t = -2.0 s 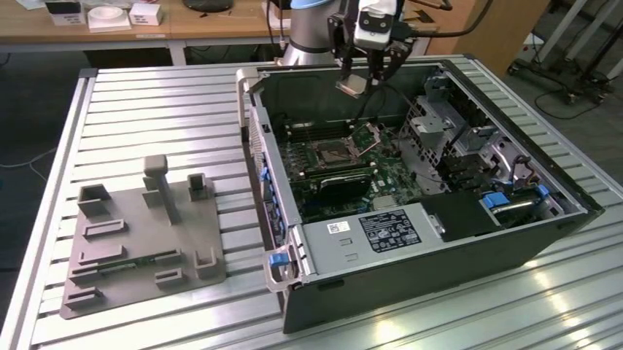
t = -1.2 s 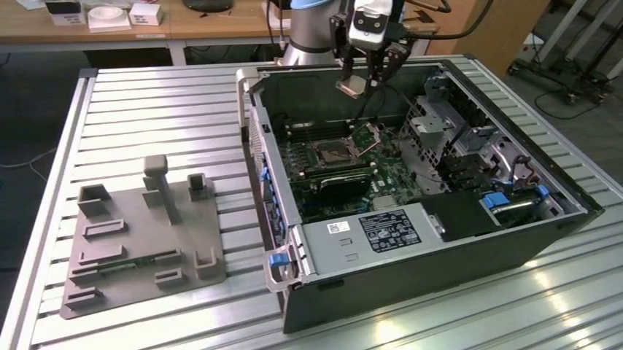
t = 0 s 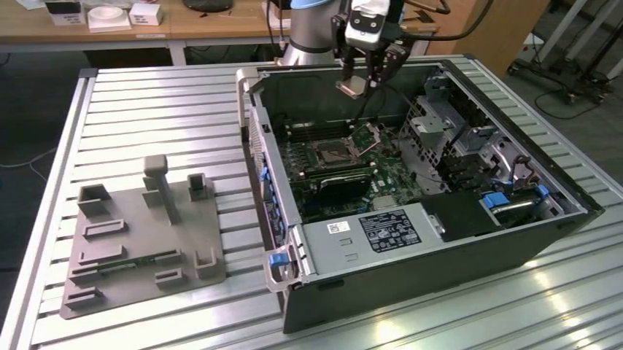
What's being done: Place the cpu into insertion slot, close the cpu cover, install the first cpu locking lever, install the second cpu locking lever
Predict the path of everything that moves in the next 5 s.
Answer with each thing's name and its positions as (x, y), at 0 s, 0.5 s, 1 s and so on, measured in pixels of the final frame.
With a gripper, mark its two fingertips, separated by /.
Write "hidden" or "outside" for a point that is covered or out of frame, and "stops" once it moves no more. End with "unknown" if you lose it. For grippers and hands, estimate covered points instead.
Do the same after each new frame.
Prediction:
gripper: (367, 100)/(349, 86) (367, 101)/(350, 87) (366, 102)/(351, 88) (366, 104)/(352, 89) (365, 106)/(353, 90) (364, 108)/(353, 92) stops

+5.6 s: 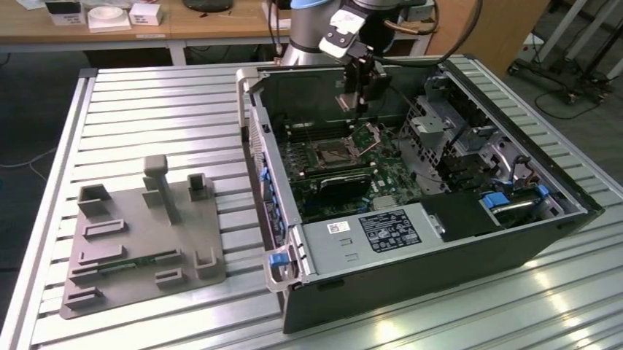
square silver cpu: (349, 101) (347, 105) (344, 107) (344, 108) (344, 108) (343, 109) (341, 111) (340, 114) (338, 118) (336, 121) (334, 125)
gripper: (360, 116)/(351, 100) (358, 119)/(349, 104) (356, 122)/(347, 106) (355, 122)/(346, 107) (355, 122)/(346, 107) (355, 123)/(346, 107) (353, 125)/(344, 109) (351, 128)/(342, 113) (348, 131)/(340, 116) (346, 134)/(338, 119) (344, 138)/(336, 122)

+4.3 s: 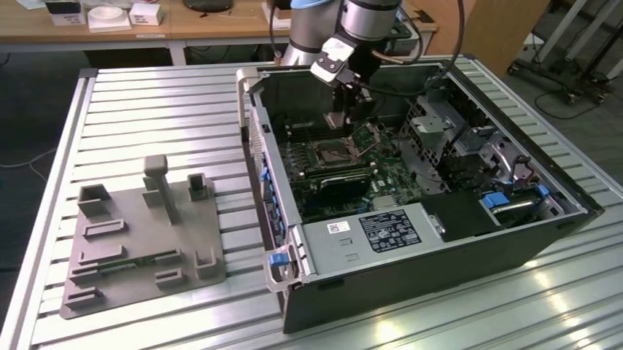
square silver cpu: (337, 120) (335, 123) (334, 126) (333, 127) (333, 128) (333, 129) (332, 130) stops
gripper: (347, 133)/(339, 117) (345, 136)/(337, 121) (344, 140)/(336, 124) (343, 141)/(337, 125) (343, 141)/(336, 126) (343, 141)/(336, 126) (343, 142)/(336, 126) stops

